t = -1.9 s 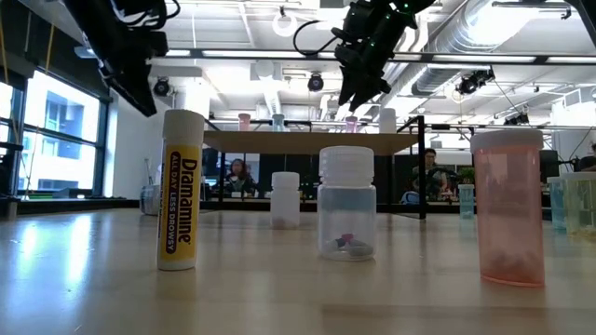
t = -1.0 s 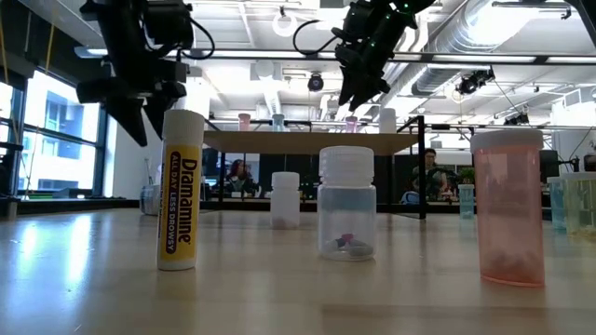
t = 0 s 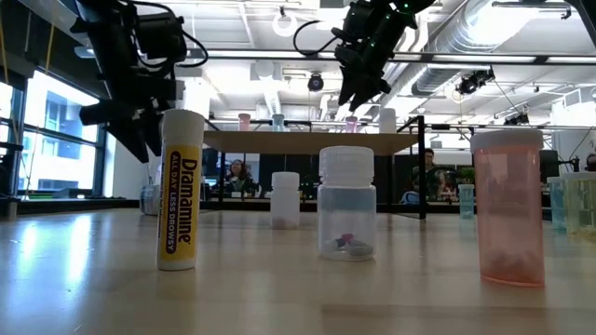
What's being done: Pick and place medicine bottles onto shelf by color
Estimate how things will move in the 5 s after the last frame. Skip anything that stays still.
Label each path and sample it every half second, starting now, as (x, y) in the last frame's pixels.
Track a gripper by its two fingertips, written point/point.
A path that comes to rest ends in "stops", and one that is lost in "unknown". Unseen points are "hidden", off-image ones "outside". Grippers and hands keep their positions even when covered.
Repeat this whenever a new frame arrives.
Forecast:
white labelled medicine bottle: (154, 194) (154, 194) (154, 194) (154, 194) (149, 194) (142, 194) (138, 186) (151, 163) (196, 118) (223, 76) (245, 40)
robot's left gripper: (158, 156)/(146, 162) (154, 161)/(141, 168) (165, 168)/(147, 174) (163, 181)/(143, 188) (161, 189)/(140, 196) (147, 195)/(132, 198) (137, 191)/(126, 191) (146, 171)/(136, 170) (182, 126)/(178, 123) (218, 89)/(219, 84) (239, 51)/(241, 45)
robot's right gripper: (340, 106)/(349, 111) (340, 106)/(349, 111) (340, 106)/(349, 111) (340, 106)/(349, 111) (340, 106)/(349, 111) (340, 106)/(349, 111) (341, 106)/(350, 112) (338, 92)/(346, 99) (328, 78)/(336, 86) (310, 61)/(320, 75) outside/(279, 18)

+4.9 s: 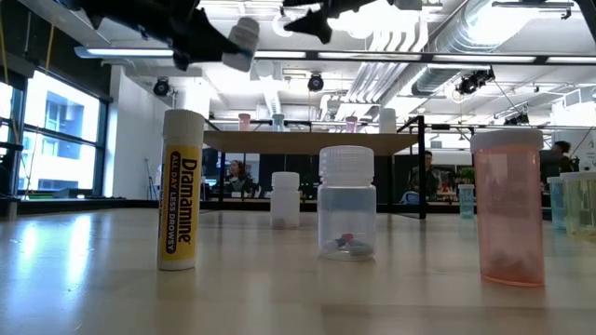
white labelled medicine bottle: (241, 45) (261, 23) (274, 21) (274, 20) (274, 20) (296, 25) (314, 35) (313, 63) (315, 87) (318, 105) (310, 119)
robot's left gripper: (235, 58)/(237, 52) (256, 40)/(259, 32) (269, 38)/(273, 31) (269, 36)/(273, 28) (268, 37)/(274, 27) (264, 44)/(273, 29) (262, 45)/(273, 30) (255, 50)/(268, 38) (253, 50)/(267, 40) (252, 51)/(267, 42) (252, 55)/(266, 46)
robot's right gripper: (283, 2)/(283, 25) outside/(271, 13) outside/(270, 12) outside/(271, 9) outside/(271, 10) (284, 7)/(284, 19) (318, 14)/(319, 21) (312, 54)/(313, 60) (313, 77)/(314, 83) (313, 93)/(313, 100) (305, 109)/(306, 114)

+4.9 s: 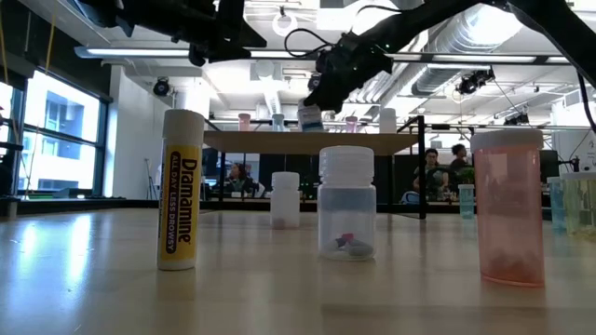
robot's left gripper: (252, 55)/(266, 46) (252, 55)/(266, 46) (252, 55)/(266, 46) (252, 55)/(266, 46) (259, 61)/(269, 51) (267, 52)/(269, 29) (273, 79)/(271, 62) (280, 125)/(277, 115) (289, 161)/(287, 156) (288, 191)/(288, 191) (292, 187)/(292, 186)
robot's right gripper: (305, 105)/(305, 111) (307, 113)/(308, 118) (308, 114)/(310, 121) (314, 103)/(316, 111) (318, 74)/(321, 87) (306, 40)/(313, 57) outside/(316, 15) outside/(318, 5) outside/(322, 8) stops

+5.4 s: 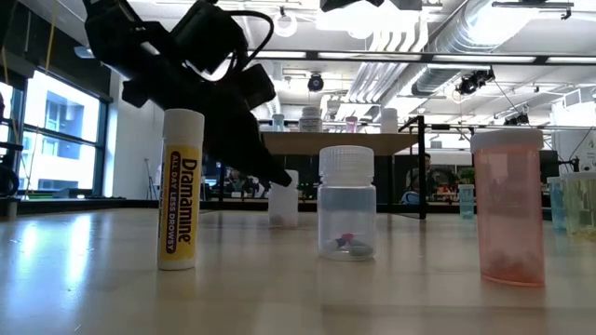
small frosted white bottle: (283, 198) (277, 129) (262, 122) (246, 115) (234, 111) (236, 118) stops
robot's left gripper: (291, 183)/(290, 183) (281, 121)/(282, 117) (254, 77)/(256, 73) (238, 70)/(242, 67) (236, 104)/(240, 102) (239, 111)/(242, 110) (237, 113)/(242, 112) (235, 113)/(242, 112) (234, 109)/(242, 108) (232, 93)/(239, 89) (228, 66)/(234, 57)
robot's right gripper: outside/(323, 9) outside/(325, 11) outside/(325, 10) outside/(325, 11) outside/(325, 11) outside/(331, 16) (341, 3)/(356, 18) (388, 4)/(404, 13) (421, 35)/(439, 39) (460, 63)/(484, 74) (496, 84)/(530, 94)

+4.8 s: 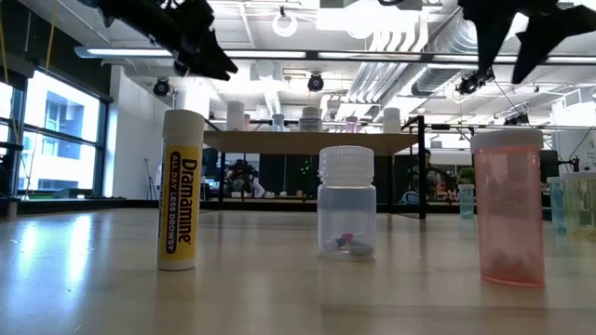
translucent yellow pill bottle: (583, 205) (583, 205) (583, 205) (583, 205) (575, 200) (555, 184) (482, 133) (401, 103) (386, 83) (380, 78) (383, 93)
robot's left gripper: (230, 79)/(237, 73) (224, 57)/(229, 47) (224, 56)/(230, 45) (225, 56)/(230, 44) (225, 56)/(230, 45) (225, 56)/(230, 45) (225, 56)/(230, 45) (225, 56)/(230, 45) (225, 56)/(230, 45) (221, 60)/(228, 51) (215, 67)/(224, 60)
robot's right gripper: (485, 74)/(516, 85) (513, 111)/(553, 122) (544, 138)/(591, 148) (558, 183)/outside (563, 186)/(588, 187) (554, 172)/(577, 174) (465, 114)/(483, 120) (389, 84)/(402, 91) (370, 65)/(379, 70) (385, 68)/(393, 72) (379, 83)/(386, 86)

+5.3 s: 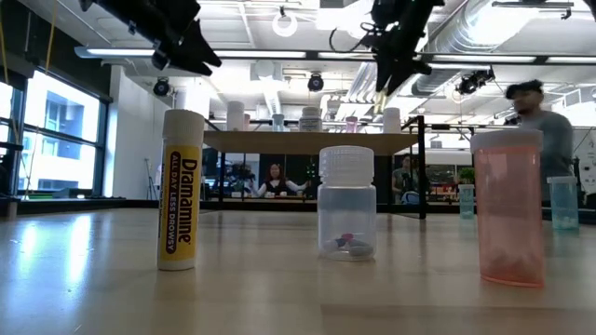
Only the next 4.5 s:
translucent yellow pill bottle: (380, 102) (382, 112) (383, 122) stops
robot's left gripper: (212, 74)/(220, 66) (211, 75)/(219, 68) (210, 75)/(219, 68) (210, 75)/(219, 68) (210, 75)/(219, 68) (211, 75)/(220, 67) (218, 66)/(225, 54) (224, 51)/(225, 30) (227, 52)/(219, 24) (229, 46)/(206, 6)
robot's right gripper: (378, 93)/(385, 97) (378, 117)/(385, 119) (379, 123)/(386, 125) (381, 123)/(387, 126) (379, 122)/(389, 126) (380, 122)/(390, 127) (381, 110)/(391, 114) (381, 76)/(391, 83) (370, 32)/(381, 44) (365, 10)/(375, 25)

